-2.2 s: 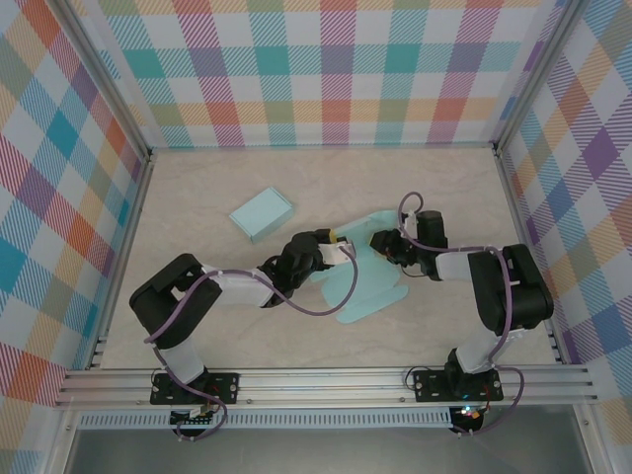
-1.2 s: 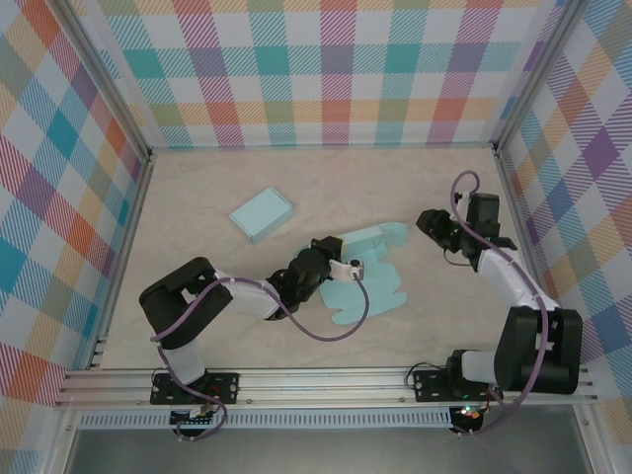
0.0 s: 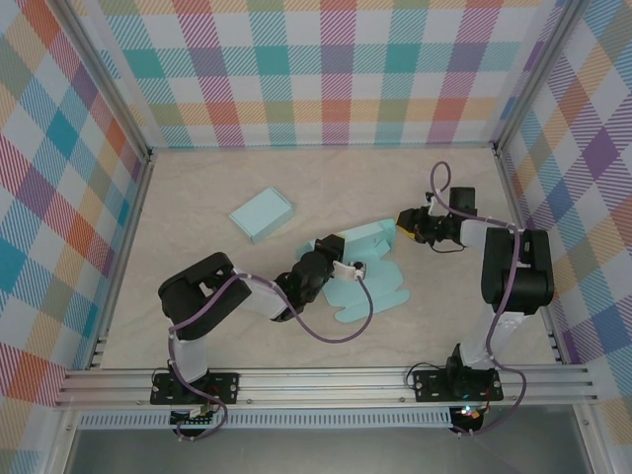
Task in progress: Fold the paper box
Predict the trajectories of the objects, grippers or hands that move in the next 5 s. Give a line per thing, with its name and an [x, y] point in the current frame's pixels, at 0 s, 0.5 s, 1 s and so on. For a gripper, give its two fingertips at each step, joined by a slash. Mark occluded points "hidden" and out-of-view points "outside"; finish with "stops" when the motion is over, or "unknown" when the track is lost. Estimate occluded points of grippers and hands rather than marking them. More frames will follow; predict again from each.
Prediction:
robot's right gripper: [393, 222]/[398, 228] [384, 231]/[389, 236] [379, 237]/[387, 241] [375, 235]/[384, 238] [370, 246]/[379, 248] [370, 241]/[381, 243] [378, 236]/[395, 237] [396, 225]/[409, 230] [379, 234]/[391, 237] [370, 234]/[383, 236] [367, 234]/[376, 234]

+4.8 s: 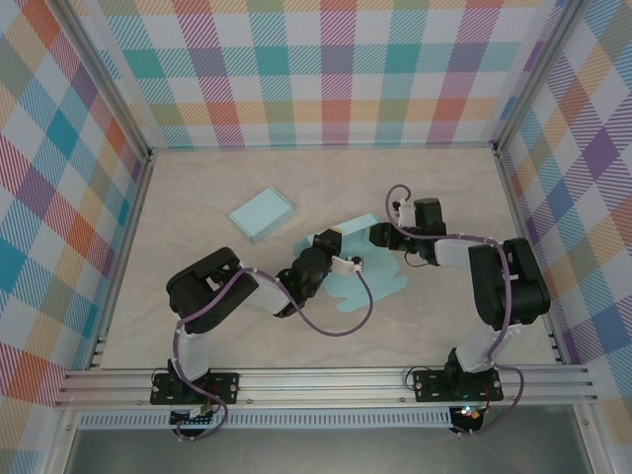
light blue paper box blank: [355, 262] [353, 258] [353, 256] [351, 261] [348, 265] [345, 266] [343, 265] [343, 265] [344, 266] [343, 269] [343, 272]
robot's left gripper: [339, 231]/[338, 232] [342, 227]/[341, 233] [311, 197]/[339, 225] [251, 207]/[289, 208] [272, 219]/[308, 219] [275, 228]/[311, 228] [282, 231]/[317, 229] [254, 263]/[285, 253] [279, 275]/[302, 269] [300, 265]/[317, 261] [316, 254]/[328, 253]
robot's right gripper: [369, 234]/[381, 235] [368, 232]/[371, 232] [375, 228]/[377, 227] [377, 233]/[379, 233] [375, 242]/[377, 242] [371, 240]/[373, 240] [368, 244]/[370, 244] [374, 245]/[376, 246] [375, 248]/[377, 248] [373, 249]/[375, 249] [370, 251]/[372, 251]

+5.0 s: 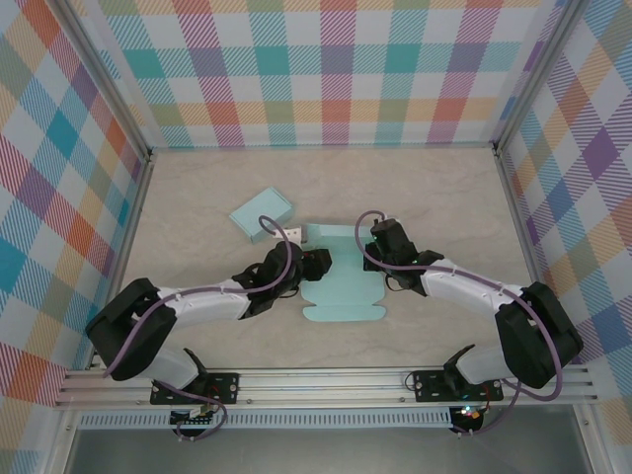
light blue paper box blank: [343, 272] [344, 274] [339, 278] [335, 283] [335, 286] [336, 282] [335, 278] [331, 276] [326, 274] [319, 267] [310, 264]
robot's left gripper: [316, 254]/[328, 253] [317, 255]/[329, 255] [272, 245]/[284, 245] [236, 239]/[248, 236] [266, 246]/[276, 245] [294, 261]/[303, 261] [302, 267]/[311, 269] [303, 255]/[311, 258] [303, 247]/[309, 249] [300, 238]/[304, 239] [294, 230]/[294, 230]
robot's right gripper: [370, 251]/[372, 251] [371, 253]/[373, 253] [368, 255]/[370, 255] [364, 262]/[366, 262] [364, 266]/[366, 266] [364, 260]/[366, 260] [362, 258]/[364, 258] [359, 259]/[361, 259] [358, 261]/[359, 261] [355, 260]/[356, 260] [347, 260]/[349, 260]

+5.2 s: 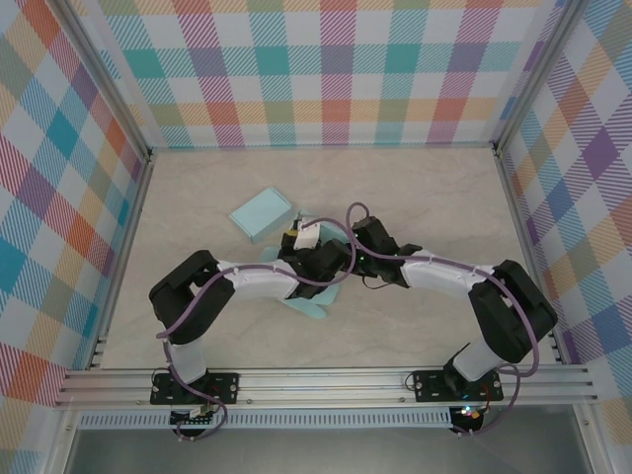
light blue paper box blank: [307, 264] [310, 268] [312, 272] [315, 276] [316, 271] [316, 268] [317, 267] [320, 267] [323, 271] [323, 275] [322, 276]
robot's left gripper: [287, 231]/[287, 231] [273, 227]/[273, 227] [259, 227]/[260, 227] [218, 224]/[218, 224] [189, 233]/[189, 233] [186, 239]/[187, 239] [190, 234]/[191, 234] [232, 238]/[243, 233] [255, 263]/[296, 260] [249, 259]/[289, 252] [299, 263]/[333, 289]
robot's right gripper: [340, 261]/[342, 261] [334, 262]/[335, 262] [340, 266]/[341, 267] [349, 263]/[351, 263] [349, 252]/[351, 252] [347, 247]/[348, 247] [347, 241]/[349, 241] [353, 240]/[355, 240] [353, 243]/[355, 243] [354, 249]/[355, 249] [353, 250]/[355, 250]

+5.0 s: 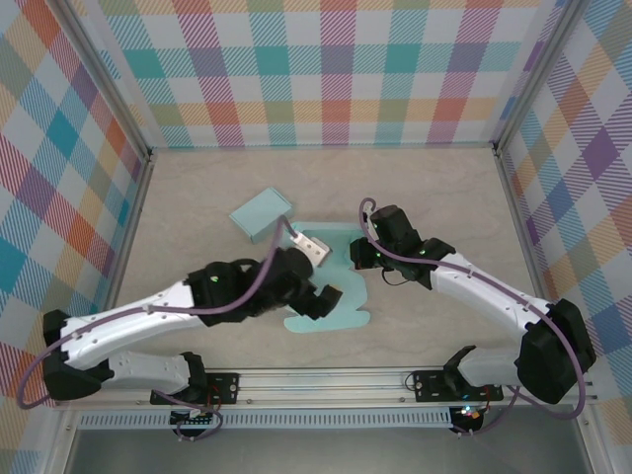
light blue paper box blank: [322, 276] [322, 276] [322, 276] [322, 276] [321, 274] [320, 270] [318, 268] [316, 270] [310, 273] [301, 275] [297, 274]
robot's left gripper: [299, 262]/[333, 288] [276, 232]/[311, 250] [247, 222]/[281, 239] [257, 240]/[278, 253] [277, 240]/[288, 247] [281, 236]/[295, 244] [282, 233]/[296, 241] [285, 232]/[299, 240] [284, 231]/[284, 231] [274, 234]/[275, 234] [260, 233]/[262, 233]
robot's right gripper: [353, 250]/[355, 250] [352, 250]/[354, 250] [353, 251]/[355, 250] [353, 251]/[354, 251] [352, 251]/[354, 251] [351, 250]/[353, 250] [350, 251]/[352, 251] [348, 251]/[350, 251] [344, 253]/[346, 253] [338, 257]/[339, 257] [327, 254]/[329, 254]

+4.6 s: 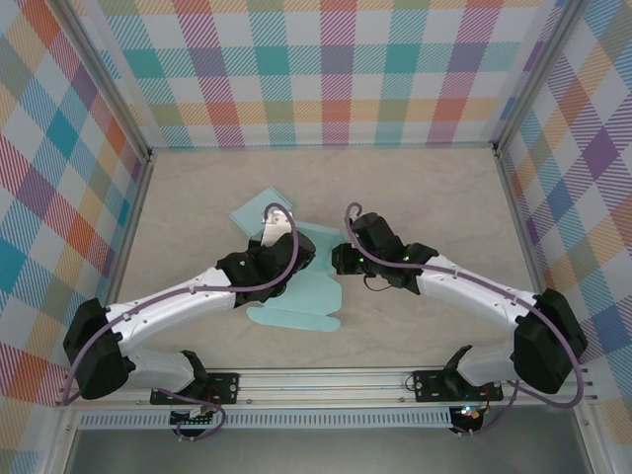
light blue paper box blank: [299, 276] [296, 274] [293, 272] [313, 284] [335, 296] [342, 283] [344, 274] [341, 277] stops
robot's left gripper: [270, 236]/[272, 236] [260, 233]/[261, 233] [263, 235]/[268, 235] [260, 248]/[284, 245] [234, 243]/[273, 235] [218, 238]/[259, 228] [203, 236]/[246, 227] [207, 232]/[250, 227] [231, 233]/[265, 233] [257, 246]/[283, 248] [268, 272]/[285, 272]
robot's right gripper: [335, 257]/[337, 257] [327, 254]/[329, 254] [330, 255]/[332, 255] [345, 261]/[347, 261] [362, 281]/[364, 281] [359, 272]/[361, 271] [370, 267]/[372, 266] [353, 267]/[373, 256] [340, 224]/[378, 212] [387, 281]/[426, 283] [363, 302]/[392, 310]

